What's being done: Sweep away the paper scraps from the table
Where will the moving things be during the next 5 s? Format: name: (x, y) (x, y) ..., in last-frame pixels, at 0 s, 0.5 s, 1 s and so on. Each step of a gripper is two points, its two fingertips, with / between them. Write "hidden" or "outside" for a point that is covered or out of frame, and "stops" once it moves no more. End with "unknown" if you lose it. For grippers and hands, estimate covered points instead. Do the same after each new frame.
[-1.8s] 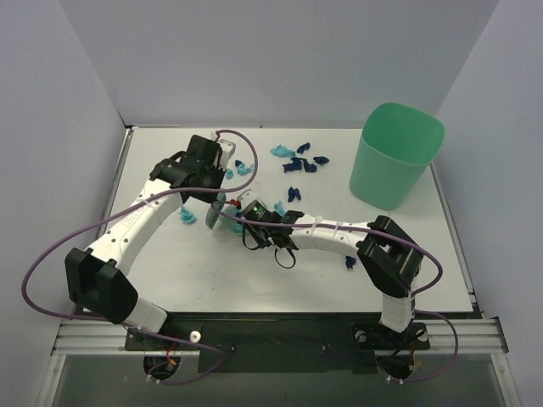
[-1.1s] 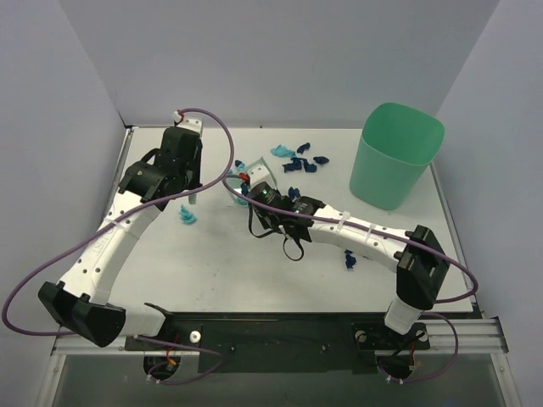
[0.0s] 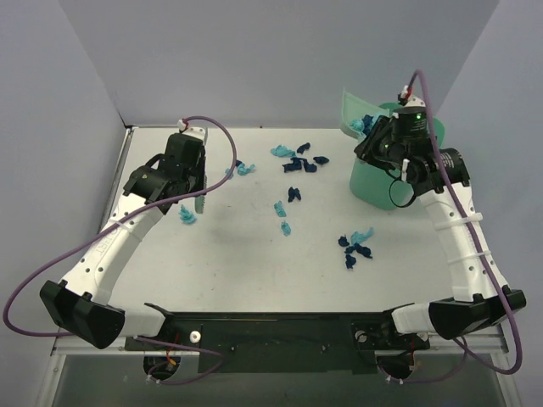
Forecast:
green hand brush: (199, 194) (200, 194) (200, 194) (216, 191) (255, 191) (324, 214) (354, 235) (346, 239) (307, 243) (265, 239) (254, 235)
green dustpan: (363, 119) (384, 107) (394, 103) (396, 102) (392, 100) (380, 110) (377, 123) (370, 134) (351, 160) (323, 197) (310, 230)
light blue paper scrap 1: (357, 125) (386, 115) hidden hidden hidden hidden hidden hidden hidden hidden hidden
dark blue paper scrap 1: (367, 123) (393, 115) hidden hidden hidden hidden hidden hidden hidden hidden hidden
light blue paper scrap 2: (361, 236) (361, 236) (361, 236) (361, 236) (361, 236) (361, 236) (361, 236) (354, 237) (321, 238) (279, 234) (272, 235)
dark blue paper scrap 2: (350, 261) (350, 261) (350, 261) (350, 261) (350, 261) (350, 261) (350, 261) (344, 262) (310, 265) (267, 262) (259, 267)
dark blue paper scrap 3: (360, 250) (360, 250) (360, 250) (360, 250) (360, 250) (360, 250) (359, 250) (347, 253) (307, 259) (266, 258) (256, 259)
light blue paper scrap 3: (286, 228) (286, 228) (286, 228) (286, 228) (286, 228) (286, 228) hidden hidden hidden (267, 225) (263, 225)
robot's left gripper: (194, 185)/(197, 185) (195, 185)/(197, 185) (195, 185)/(198, 185) (197, 185)/(199, 185) (239, 188)/(241, 187) (312, 211)/(314, 211) (339, 227)/(341, 226) (332, 236)/(334, 235) (287, 235)/(289, 235) (244, 232)/(246, 231) (236, 229)/(239, 228)
robot's right gripper: (358, 150)/(362, 152) (378, 125)/(378, 129) (385, 120)/(383, 124) (386, 119)/(384, 123) (383, 125)/(383, 130) (370, 144)/(373, 148) (368, 156)/(372, 159) (363, 165)/(367, 168) (349, 185)/(353, 187) (329, 220)/(333, 221) (323, 252)/(328, 251)

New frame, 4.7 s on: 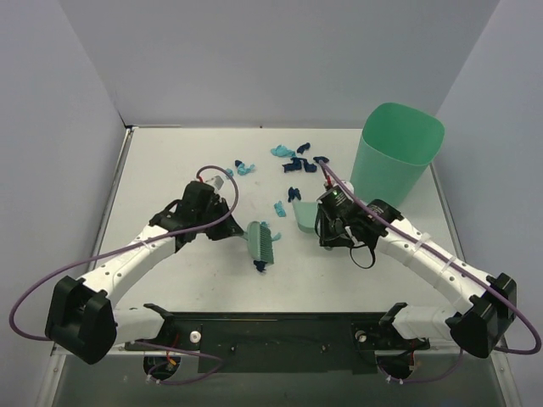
green hand brush: (257, 241) (252, 230) (247, 216) (240, 194) (238, 184) (242, 181) (250, 186) (258, 201) (257, 210) (248, 211) (224, 202)
green dustpan: (313, 219) (308, 239) (301, 259) (290, 275) (274, 284) (269, 273) (272, 258) (272, 250) (270, 244) stops
light blue paper scrap 2: (271, 238) (274, 233) (276, 229) (276, 229) (276, 229) (276, 228) (277, 228) hidden hidden hidden hidden
dark blue paper scrap 2: (260, 266) (258, 268) (255, 269) (255, 269) (255, 268) (253, 254) (251, 241) (249, 237) (244, 234) (238, 234) (235, 239)
dark blue paper scrap 3: (258, 259) (255, 258) (253, 257) (253, 257) (253, 257) (252, 247) (251, 237) (249, 234) (245, 232) (240, 231) (234, 231)
dark blue paper scrap 4: hidden hidden (252, 242) (252, 242) (252, 242) (252, 238) (253, 235) hidden hidden hidden (229, 226)
light blue paper scrap 3: (264, 226) (262, 225) (260, 225) (260, 225) (260, 225) (261, 225) (263, 224) hidden hidden hidden (241, 231)
robot's left gripper: (239, 233)/(241, 232) (236, 225)/(238, 224) (229, 217)/(231, 216) (222, 190)/(224, 190) (225, 177)/(227, 177) (227, 176)/(229, 176) (237, 176)/(239, 176) (247, 194)/(249, 195) (247, 207)/(249, 207) (236, 206)/(238, 206) (212, 192)/(215, 192)
robot's right gripper: (322, 241)/(327, 241) (322, 258)/(327, 257) (317, 275)/(321, 273) (309, 296)/(314, 294) (300, 313)/(304, 311) (275, 301)/(280, 300) (283, 285)/(287, 284) (287, 278)/(291, 276) (283, 272)/(287, 269) stops

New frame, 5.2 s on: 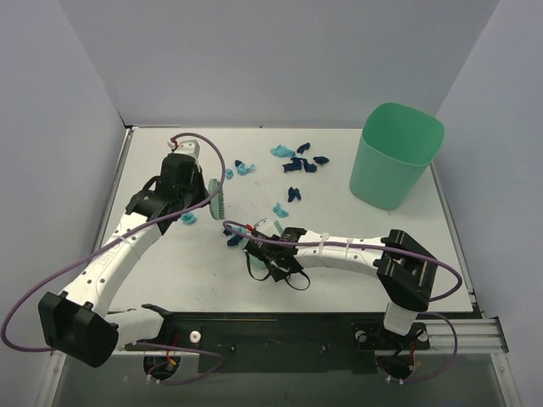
green hand brush: (215, 198) (216, 213) (231, 220) (222, 213) (200, 182) (195, 175) (203, 188) (208, 190) (209, 191) (211, 191) (234, 187)
green dustpan: (265, 247) (256, 251) (251, 248) (253, 237) (262, 218) (290, 183) (330, 135) (362, 117) (379, 106) (389, 100) (384, 97)
light blue paper scrap 2: hidden hidden hidden hidden hidden hidden (342, 131) (369, 127) hidden hidden hidden
dark blue paper scrap 2: (233, 241) (227, 242) (230, 249) (239, 248) (251, 231) (279, 194) (319, 142) (362, 123) (383, 113) (389, 111) hidden
dark blue paper scrap 3: (231, 231) (232, 235) (237, 250) (244, 249) (251, 227) (277, 187) (317, 133) (360, 115) (384, 106) (390, 108) hidden
dark blue paper scrap 4: (229, 226) (230, 228) hidden hidden hidden hidden (348, 119) (376, 118) hidden hidden hidden
light blue paper scrap 3: (241, 231) hidden hidden hidden hidden hidden (341, 136) hidden hidden hidden hidden
robot's left gripper: (204, 195)/(206, 194) (208, 207)/(210, 207) (221, 215)/(223, 215) (216, 214)/(219, 214) (194, 178)/(197, 177) (185, 176)/(187, 176) (191, 186)/(194, 185) (195, 184)/(198, 184) (197, 186)/(199, 186) (198, 186)/(201, 186) (211, 182)/(213, 181)
robot's right gripper: (280, 274)/(284, 271) (273, 277)/(277, 274) (270, 273)/(274, 270) (269, 268)/(272, 265) (273, 255)/(277, 253) (299, 214)/(304, 213) (329, 168)/(334, 168) (354, 144)/(357, 147) (367, 128)/(367, 133) (374, 115)/(372, 120) (374, 116)/(373, 121)

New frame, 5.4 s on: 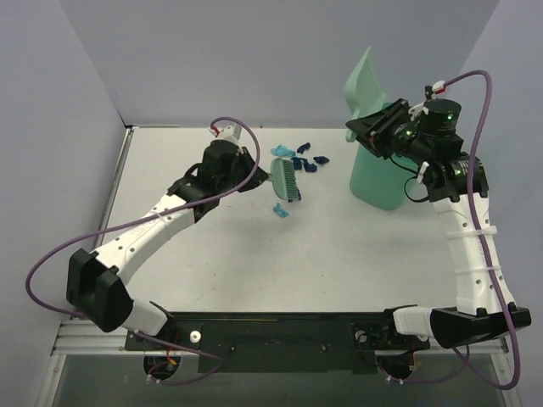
green hand brush: (281, 179) (259, 193) (234, 207) (206, 211) (166, 179) (169, 205) (186, 209) (206, 212) (218, 216) (213, 198) (202, 168)
green dustpan: (363, 92) (341, 121) (319, 146) (299, 156) (281, 190) (252, 239) (235, 242) (230, 236) (234, 231) (239, 219) (251, 200)
light blue paper scrap 4: (280, 210) hidden hidden (211, 227) (211, 227) (211, 227) (211, 227) (220, 230) (230, 238) (237, 234) (247, 218)
dark blue paper scrap 5: (294, 194) hidden hidden hidden (209, 215) (209, 215) (209, 216) (223, 222) hidden hidden hidden
light blue paper scrap 5: hidden hidden hidden (187, 215) (187, 215) (188, 216) (197, 218) (215, 222) (229, 230) (237, 228) (250, 213)
robot's left gripper: (263, 176)/(266, 175) (275, 190)/(277, 189) (218, 205)/(220, 203) (195, 207)/(197, 206) (156, 175)/(159, 175) (168, 194)/(171, 194) (191, 196)/(193, 196) (211, 199)/(214, 200) (219, 204)/(221, 204) (211, 197)/(213, 197) (188, 159)/(190, 159)
robot's right gripper: (349, 125)/(351, 129) (326, 169)/(331, 171) (315, 181)/(319, 182) (300, 188)/(304, 189) (296, 217)/(301, 216) (278, 258)/(281, 255) (260, 255)/(263, 251) (254, 247)/(257, 243) (259, 246)/(262, 243) (262, 239)/(265, 236) (270, 232)/(274, 229)

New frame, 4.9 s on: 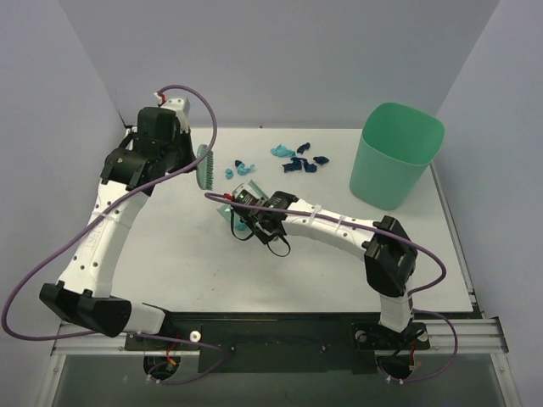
green hand brush: (202, 166) (203, 177) (206, 184) (209, 183) (210, 184) (220, 173) (233, 152) (229, 154) (218, 190) (204, 201) (189, 177)
green dustpan: (244, 207) (295, 158) (346, 117) (372, 107) (386, 98) (391, 94) (373, 103) (340, 128) (311, 157) (287, 188) (274, 220)
light blue paper scrap 4: (241, 226) (289, 171) (338, 123) hidden hidden hidden hidden hidden hidden hidden hidden
light blue paper scrap 5: (243, 220) (295, 167) (347, 122) hidden hidden hidden hidden hidden hidden hidden hidden
small light blue paper scrap: (229, 174) (229, 174) (229, 174) (229, 174) (229, 174) hidden (229, 174) (229, 174) hidden hidden (208, 212)
light blue paper scrap 6: (245, 169) (245, 169) (245, 169) (245, 169) (245, 169) (245, 169) (245, 169) (244, 175) (236, 204) (228, 224) (222, 227)
small dark blue paper scrap: (238, 163) (238, 163) (238, 163) (238, 163) (238, 163) hidden (238, 163) (238, 163) hidden hidden (219, 220)
robot's left gripper: (191, 161)/(194, 161) (189, 179)/(191, 178) (195, 180)/(197, 179) (197, 178)/(200, 178) (198, 178)/(200, 178) (202, 176)/(204, 175) (223, 143)/(225, 142) (217, 153)/(217, 151) (206, 192)/(207, 190) (192, 220)/(193, 218) (177, 170)/(180, 170)
robot's right gripper: (268, 233)/(271, 230) (302, 183)/(307, 182) (342, 149)/(347, 151) (360, 130)/(361, 134) (370, 109)/(368, 114) (373, 112)/(371, 117) (354, 128)/(357, 132) (333, 167)/(337, 169) (323, 188)/(327, 189) (299, 221)/(304, 220) (293, 248)/(296, 246)

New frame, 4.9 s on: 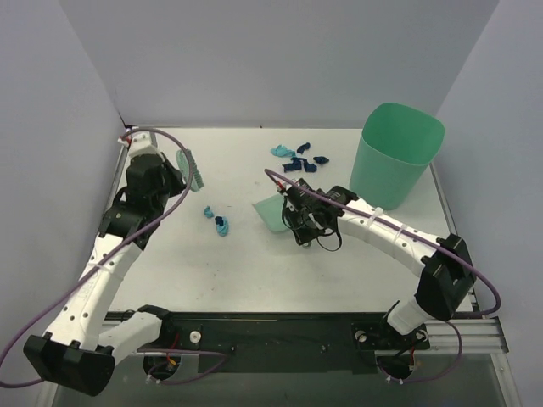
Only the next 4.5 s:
green hand brush: (187, 170) (196, 202) (211, 206) (220, 211) (220, 203) (196, 172) (185, 163) (194, 173) (199, 172) (203, 171)
green dustpan: (278, 214) (255, 247) (241, 240) (237, 235) (235, 227) (241, 210) (291, 163) (359, 111) (378, 104) (390, 104)
small light blue paper scrap: (208, 212) (208, 212) (216, 216) (227, 229) (234, 230) (241, 212) (285, 164) (360, 115) hidden hidden
light blue paper scrap 6: (222, 227) (222, 227) (222, 228) (229, 237) (236, 237) (240, 219) (284, 172) (358, 121) hidden hidden
small dark blue paper scrap: (219, 220) (219, 220) (224, 222) (233, 234) hidden (249, 209) (291, 173) hidden hidden hidden
robot's left gripper: (177, 175)/(179, 174) (191, 191)/(194, 191) (211, 195)/(213, 195) (220, 200)/(222, 201) (216, 201)/(218, 202) (185, 163)/(188, 163) (175, 167)/(177, 167) (182, 171)/(185, 170) (185, 170)/(187, 170) (190, 169)/(193, 169)
robot's right gripper: (298, 240)/(302, 238) (280, 263)/(283, 259) (265, 254)/(268, 251) (262, 247)/(265, 244) (262, 247)/(265, 244) (263, 234)/(267, 231) (298, 192)/(303, 190) (349, 141)/(353, 144) (363, 124)/(363, 129) (372, 116)/(370, 121)

